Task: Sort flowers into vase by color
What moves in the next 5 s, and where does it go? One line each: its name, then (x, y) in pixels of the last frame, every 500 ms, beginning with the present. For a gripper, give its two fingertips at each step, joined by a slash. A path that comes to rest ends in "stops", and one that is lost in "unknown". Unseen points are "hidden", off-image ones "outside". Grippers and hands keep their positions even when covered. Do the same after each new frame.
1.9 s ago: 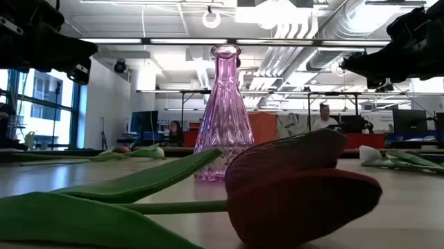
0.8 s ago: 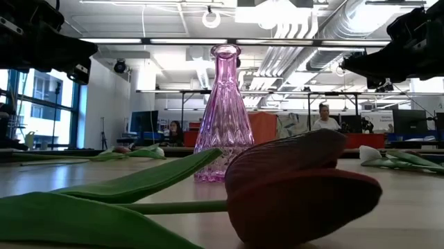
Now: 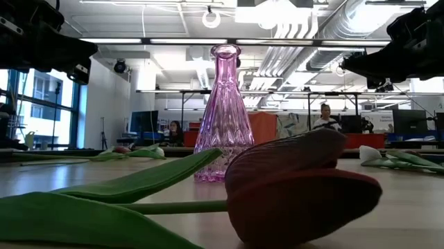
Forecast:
robot's right gripper: (344, 67)/(344, 67) (344, 67)/(344, 67) (344, 67)/(344, 67) (349, 29)/(349, 29) outside (257, 10)/(257, 10) (384, 115)/(391, 119) (403, 159)/(419, 162) (382, 161)/(395, 166) (373, 160)/(392, 166) (369, 161)/(389, 165)

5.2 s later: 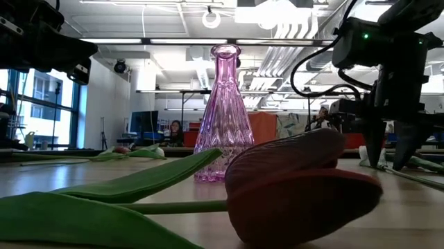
white tulip: (388, 166) (382, 163) (251, 30) (242, 29) (235, 30) (233, 33) (242, 42) (261, 42) (258, 38) (238, 36) (238, 39)
robot's right gripper: (375, 169)/(396, 173) (388, 174)/(390, 174) (252, 46)/(252, 46) (225, 38)/(225, 38) (230, 37)/(230, 37) (229, 50)/(229, 50) (222, 59)/(225, 66) (249, 54)/(254, 69) (247, 47)/(253, 65) (214, 52)/(225, 69) (237, 75)/(241, 88)

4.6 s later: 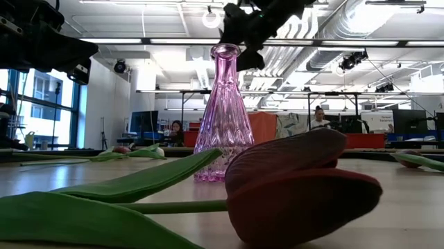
white tulip: (234, 36) (239, 40) (243, 45) stops
white tulip: (132, 154) (132, 154) (132, 154) (132, 154) (132, 154) (132, 154) (132, 154) (132, 154) (133, 153) (144, 124) (188, 32)
robot's left gripper: (97, 49)/(97, 49) (97, 49)/(97, 49) (97, 49)/(97, 49) (97, 49)/(97, 49) outside (125, 18)/(124, 16) (118, 117)/(129, 112) (137, 134)/(147, 135) (129, 162)/(136, 165) (146, 139)/(147, 139) (205, 20)/(205, 20)
robot's right gripper: (214, 58)/(225, 73) (245, 78)/(249, 91) (274, 61)/(273, 74) (311, 43)/(311, 57) (341, 56)/(353, 76) (325, 77)/(340, 95) (335, 87)/(344, 100) (336, 86)/(342, 99) (331, 86)/(342, 100) (326, 85)/(338, 98) (326, 84)/(337, 97)

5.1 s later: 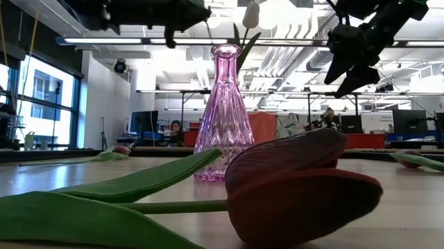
white tulip: (198, 11) (197, 29) (196, 48) (195, 61) (195, 65) (195, 68) (195, 70) stops
red tulip: (99, 157) (99, 157) (99, 157) (99, 157) (99, 157) (99, 157) (99, 157) (99, 157) (99, 157) (107, 139) (128, 74)
robot's left gripper: (209, 15)/(209, 15) (218, 39)/(218, 39) (225, 60)/(226, 59) (202, 68)/(207, 58) (203, 64)/(208, 50) (199, 79)/(205, 69) (145, 75)/(154, 65) (66, 145)/(82, 147) (84, 162)/(101, 164) (96, 158)/(97, 158) (139, 78)/(139, 78)
robot's right gripper: (326, 84)/(337, 97) (324, 83)/(335, 96) (324, 83)/(334, 96) (323, 83)/(334, 96) (319, 79)/(330, 93) (319, 79)/(330, 93) (319, 80)/(330, 93) (314, 76)/(325, 90) stops

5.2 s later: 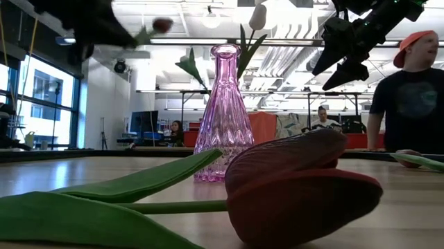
red tulip: (139, 39) (175, 25) (211, 10) (226, 4) (221, 9) (222, 21) (213, 27) (213, 33) stops
robot's left gripper: (138, 46)/(138, 46) outside outside outside outside outside outside outside (157, 11)/outside (153, 10)/outside (142, 13)/outside
robot's right gripper: (314, 75)/(324, 89) (306, 76)/(316, 91) (307, 61)/(314, 79) (317, 57)/(323, 75) (317, 57)/(323, 75) (318, 56)/(323, 75) (317, 52)/(320, 71) (318, 53)/(319, 71) (375, 108)/(390, 129) (412, 95)/outside (434, 157)/outside

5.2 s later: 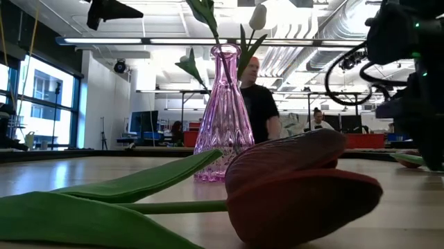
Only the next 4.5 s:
red tulip: (423, 162) (421, 160) hidden hidden hidden (231, 18) (234, 31) (234, 40) stops
robot's left gripper: (143, 15)/outside (148, 22)/(155, 5) (147, 12)/outside (147, 12)/outside (147, 13)/outside (147, 13)/outside (147, 12)/outside (147, 12)/outside (153, 7)/outside (81, 5)/outside
robot's right gripper: (436, 170)/outside outside (323, 8)/(323, 10) outside outside outside outside outside outside (366, 20)/(359, 45)

